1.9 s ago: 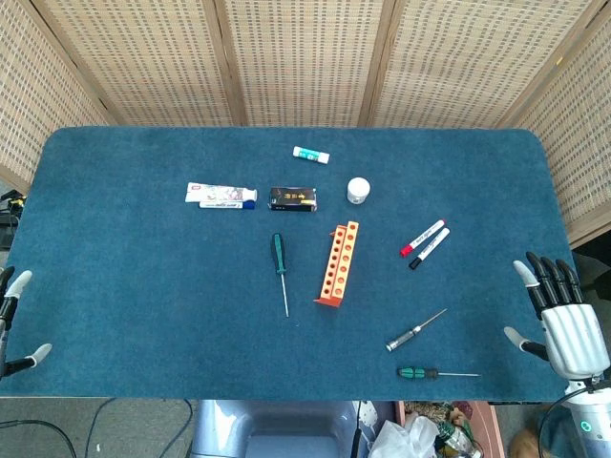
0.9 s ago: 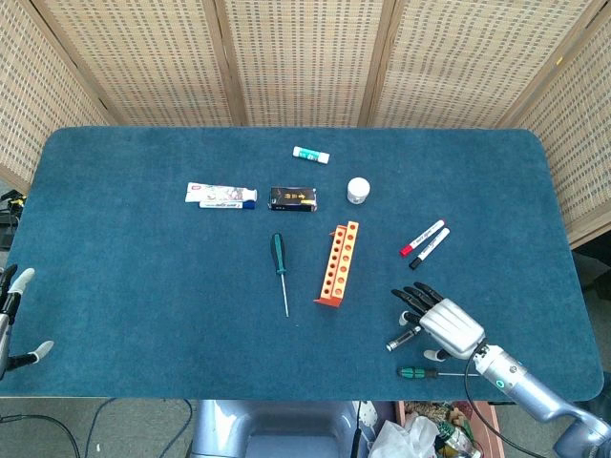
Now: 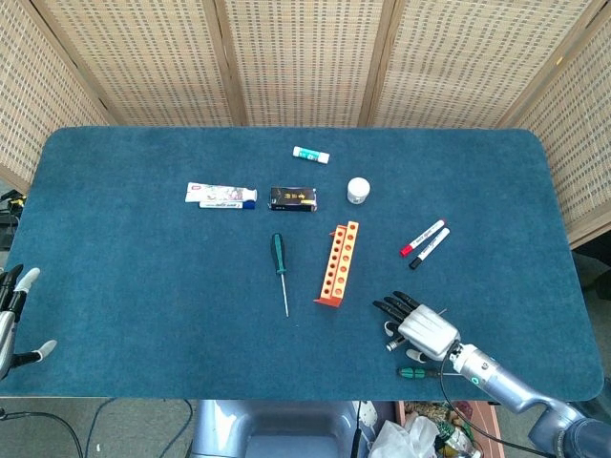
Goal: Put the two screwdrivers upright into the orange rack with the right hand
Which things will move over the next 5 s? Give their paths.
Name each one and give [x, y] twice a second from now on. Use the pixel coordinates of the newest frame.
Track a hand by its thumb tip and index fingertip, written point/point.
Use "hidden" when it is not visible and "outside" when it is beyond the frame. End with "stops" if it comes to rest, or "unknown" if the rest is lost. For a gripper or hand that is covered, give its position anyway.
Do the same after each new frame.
black and silver screwdriver: [413, 332] [413, 332] [411, 334] [408, 325] [393, 282] [365, 263] [348, 266] [340, 268] stops
right robot hand: [408, 352]/[390, 335] [404, 349]/[392, 338] [401, 350]/[394, 342] [397, 338]/[393, 325] [385, 289]/[386, 276] [359, 268]/[362, 253] [344, 271]/[348, 253] [337, 273]/[340, 254] [334, 273]/[338, 255] [332, 274]/[335, 256] [335, 277]/[338, 260]

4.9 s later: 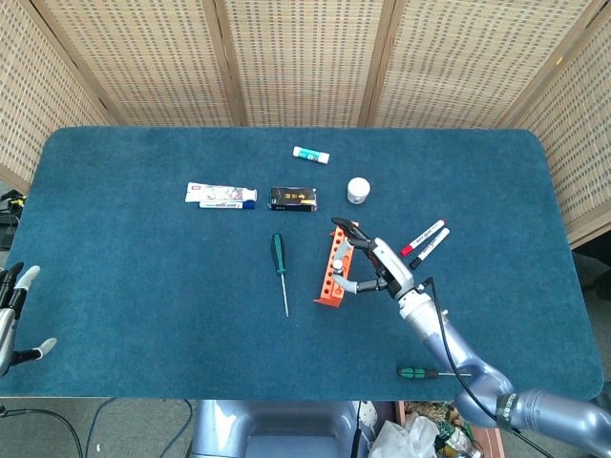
black and silver screwdriver: [338, 272] [340, 276] [342, 280] [342, 282] [341, 284] stops
right robot hand: [334, 276]/[337, 259] [337, 281]/[340, 265] [339, 286]/[342, 270] [338, 288]/[342, 272] [338, 290]/[340, 275] [337, 294]/[337, 278] [340, 293]/[330, 265] [365, 315]/[355, 253] [429, 354]/[413, 304] [434, 375]/[422, 347] [427, 382]/[418, 362]

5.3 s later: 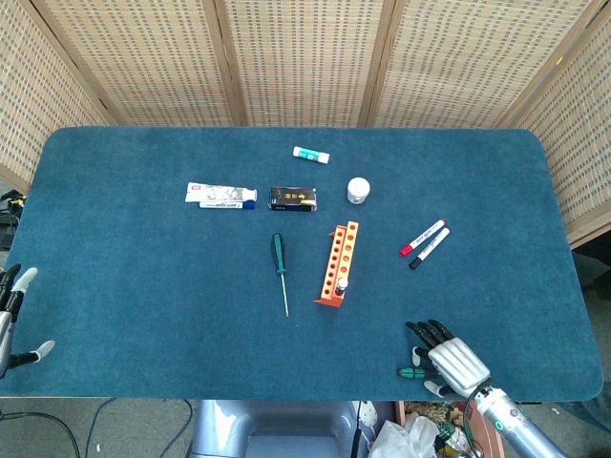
short green-handled screwdriver: [430, 373] [430, 372] [429, 372] [415, 360] [423, 278] [402, 227] [364, 214] [347, 213] [350, 216] [356, 219] [356, 224]
right robot hand: [425, 383]/[416, 364] [424, 379]/[418, 364] [423, 380]/[417, 366] [411, 366]/[408, 351] [417, 286]/[423, 264] [395, 235]/[401, 211] [356, 223]/[362, 195] [340, 221]/[348, 192] [344, 223]/[352, 193] [349, 224]/[357, 194] [350, 229]/[358, 200]

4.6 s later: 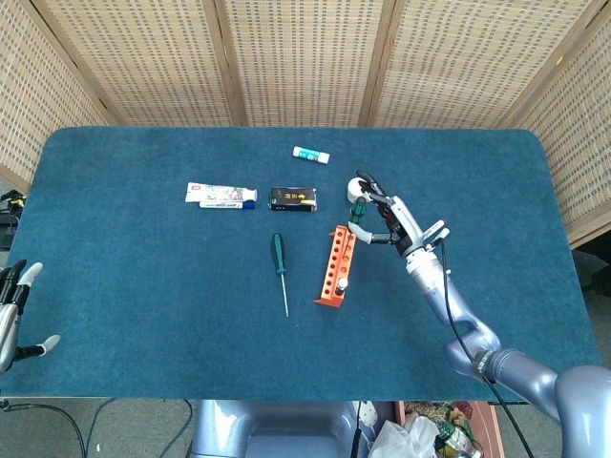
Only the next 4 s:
short green-handled screwdriver: [356, 219] [356, 225] [355, 241] [351, 251] [347, 258] stops
right robot hand: [349, 224]/[357, 195] [350, 231]/[359, 202] [350, 247]/[354, 227] [347, 258]/[350, 239] [344, 265]/[346, 247] [344, 267]/[343, 251] [345, 262]/[337, 250] [345, 271]/[335, 231] [361, 274]/[354, 217]

